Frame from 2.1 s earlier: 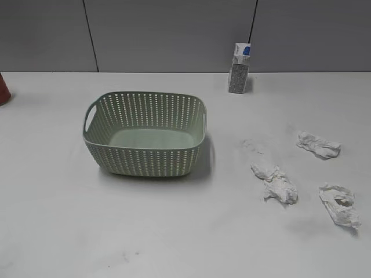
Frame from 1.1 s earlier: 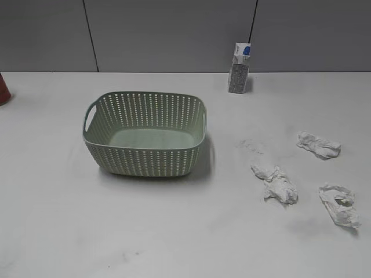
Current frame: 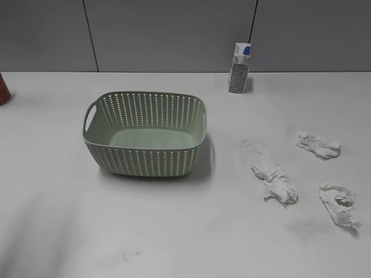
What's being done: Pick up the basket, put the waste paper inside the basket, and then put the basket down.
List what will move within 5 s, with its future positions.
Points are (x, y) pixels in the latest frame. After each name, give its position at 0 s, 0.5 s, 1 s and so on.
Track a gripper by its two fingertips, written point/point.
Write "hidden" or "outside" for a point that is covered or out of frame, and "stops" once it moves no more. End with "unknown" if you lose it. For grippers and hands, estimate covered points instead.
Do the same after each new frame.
green perforated basket: (145, 134) (145, 134) (144, 134) (143, 133) (141, 138) (140, 146) (138, 151) (135, 158) stops
folded crumpled white paper: (319, 145) (319, 145) (319, 145) (319, 145) (319, 145) (319, 145) (319, 145) (318, 145) (310, 139) (280, 111) (210, 138)
robot's left gripper: outside (46, 82)/(75, 87) (87, 126)/(111, 129) (91, 132)/(101, 133) (91, 125)/(92, 125) (83, 146)/(83, 146) (82, 147)/(83, 147) (78, 154)/(78, 154) stops
robot's right gripper: outside outside outside outside outside outside (335, 142)/(369, 142) (305, 146)/(333, 145) (311, 153)/(323, 152) (267, 102)/(268, 102) (148, 124)/(166, 113)

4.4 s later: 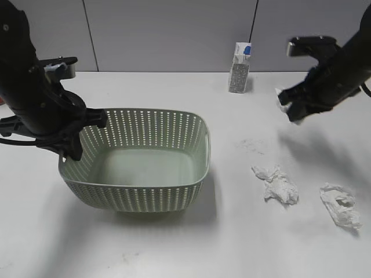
green perforated basket: (136, 160) (136, 159) (136, 158) (136, 157) (136, 156) (136, 156) (136, 156) (136, 156) (136, 156) (141, 152) (151, 145)
folded crumpled white paper: (294, 106) (224, 133) (153, 159) (137, 164) (137, 164) (137, 164) (139, 164) (139, 164) (139, 164) (143, 160) (152, 153)
twisted crumpled white paper: (277, 185) (277, 185) (277, 185) (274, 177) (231, 130) (157, 89) (164, 163) (164, 169) (163, 169) (168, 164) (175, 156)
crumpled white paper with hole: (340, 206) (340, 206) (340, 206) (340, 206) (340, 206) (340, 206) (340, 206) (342, 205) (278, 148) (203, 100) (184, 115)
robot's right gripper: (292, 119)/(293, 118) (161, 107)/(166, 104) (214, 106)/(242, 94) (266, 191)/(293, 181) (256, 110)/(257, 110) (146, 125)/(173, 114) (291, 144)/(321, 137) (325, 211)/(354, 207) (293, 152)/(294, 152) (145, 99)/(159, 93) (214, 69)/(244, 59)

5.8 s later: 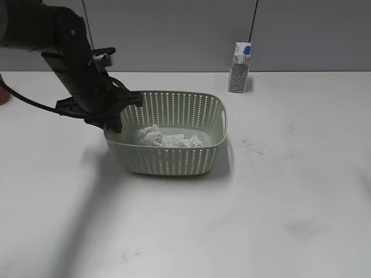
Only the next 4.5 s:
robot's left gripper: (115, 130)/(121, 130) (86, 108)/(122, 106) (5, 75)/(45, 76) outside/(0, 98) outside outside stops

